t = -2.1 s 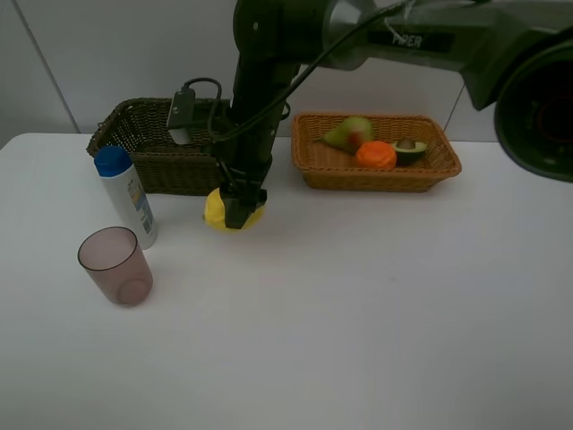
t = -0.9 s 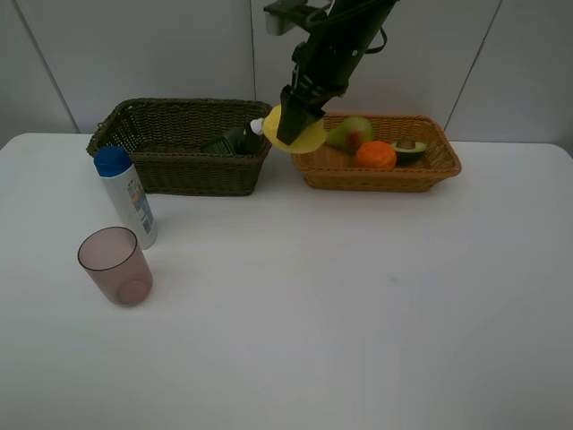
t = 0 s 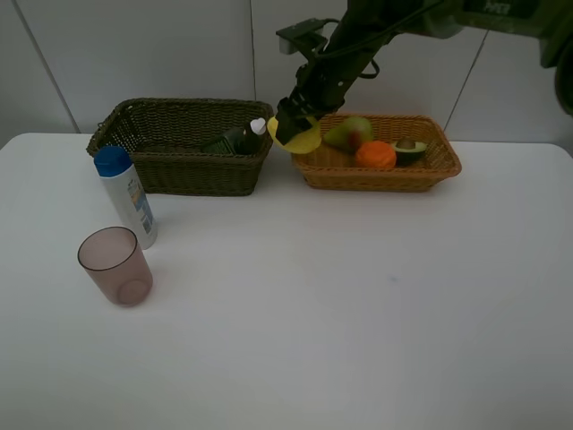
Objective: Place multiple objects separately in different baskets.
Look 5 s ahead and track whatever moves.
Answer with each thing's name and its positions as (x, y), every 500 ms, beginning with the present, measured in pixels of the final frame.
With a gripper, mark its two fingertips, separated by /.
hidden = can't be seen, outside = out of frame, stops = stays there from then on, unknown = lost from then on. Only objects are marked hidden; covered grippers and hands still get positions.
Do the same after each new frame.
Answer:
yellow lemon: (295, 133) (306, 131) (318, 130) (328, 133) (332, 140) (334, 149) stops
right gripper: (281, 143)/(305, 125) (290, 139)/(317, 124) (303, 137)/(330, 123) (313, 140)/(339, 126) (316, 144)/(347, 129) (314, 148)/(352, 132) (312, 143)/(354, 127) (316, 127)/(359, 111) (337, 105)/(382, 87) (382, 99)/(437, 80) (445, 153)/(518, 132)

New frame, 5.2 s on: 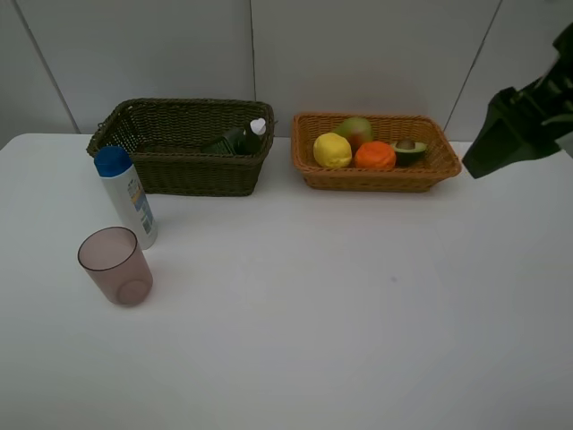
right gripper: (471, 175)/(551, 152) (514, 206)/(571, 193) outside outside outside outside outside outside outside outside outside

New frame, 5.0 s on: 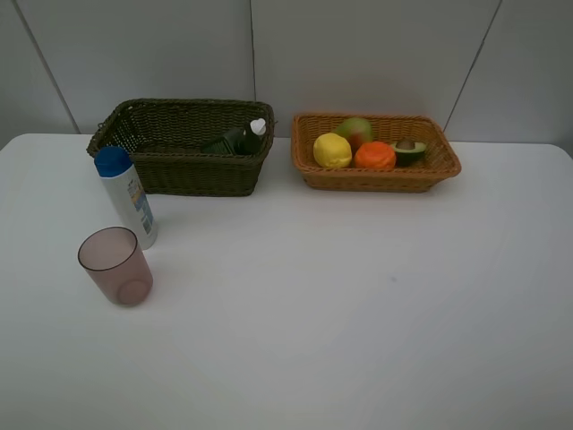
white bottle with blue cap: (127, 196) (127, 196) (127, 196) (127, 196) (127, 196) (127, 196) (128, 197) (130, 198) (133, 200) (130, 198) (117, 185)
left gripper: outside outside outside (0, 132)/(57, 134) (30, 155)/(95, 161) (68, 172)/(124, 181) (98, 186)/(147, 195) (103, 187)/(146, 196) (109, 188)/(146, 196) (108, 185)/(142, 194) (96, 171)/(130, 181)

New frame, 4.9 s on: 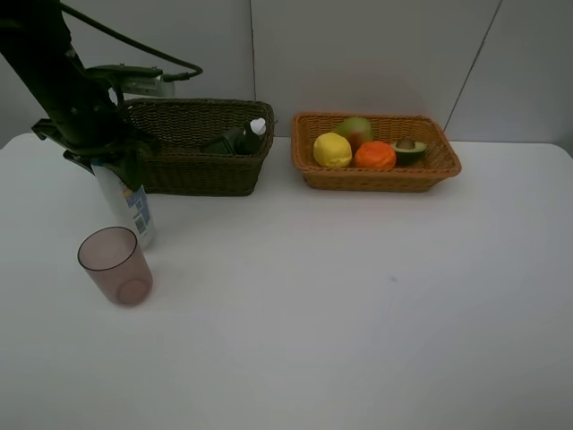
white bottle with blue cap: (124, 193) (97, 156) (105, 90) (112, 97) (122, 103) (136, 111) (148, 125) (148, 125) (150, 128) (153, 130) (155, 132)
left gripper: (102, 181)/(135, 190) (77, 139)/(114, 150) (81, 69)/(119, 81) (94, 81)/(126, 92) (109, 93)/(136, 102) (126, 102)/(148, 110) (137, 115)/(158, 123) (137, 115)/(158, 123) (133, 113)/(162, 125) (129, 111)/(167, 127) (128, 110)/(169, 125)

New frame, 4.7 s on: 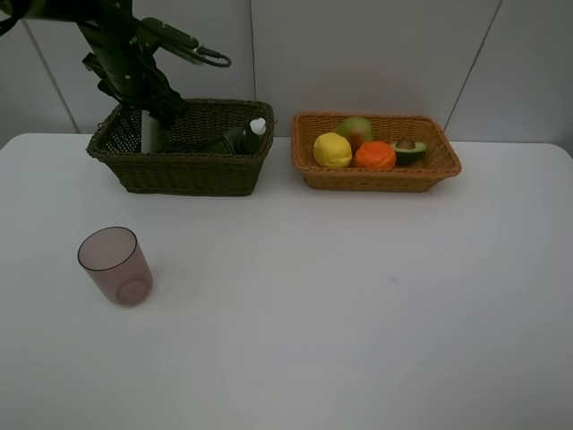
white bottle with blue cap: (153, 131) (155, 132) (163, 142) (173, 154) stops
pink bottle with white cap: (252, 142) (252, 142) (253, 135) (254, 128) stops
left gripper: (128, 111)/(168, 128) (128, 109)/(170, 124) (130, 102)/(174, 116) (132, 94)/(179, 107) (100, 107)/(149, 126) (52, 150)/(102, 176) (47, 199)/(92, 227) (63, 223)/(106, 247) (76, 236)/(104, 253) (89, 249)/(103, 258) (92, 253)/(101, 259)

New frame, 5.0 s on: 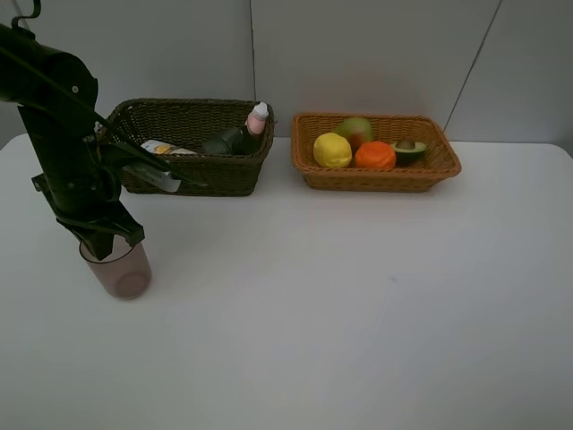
translucent pink cup: (116, 260) (116, 249) (116, 238) (115, 208) (126, 146) (126, 91) (144, 105) (160, 118) (159, 122) (166, 128) (183, 133)
left gripper: (92, 254)/(101, 260) (92, 243)/(101, 249) (92, 232)/(100, 238) (90, 199)/(99, 206) (99, 136)/(108, 142) (103, 84)/(111, 90) (125, 100)/(132, 104) (145, 116)/(151, 118) (144, 122)/(152, 126) (135, 116)/(157, 125) (124, 111)/(164, 127)

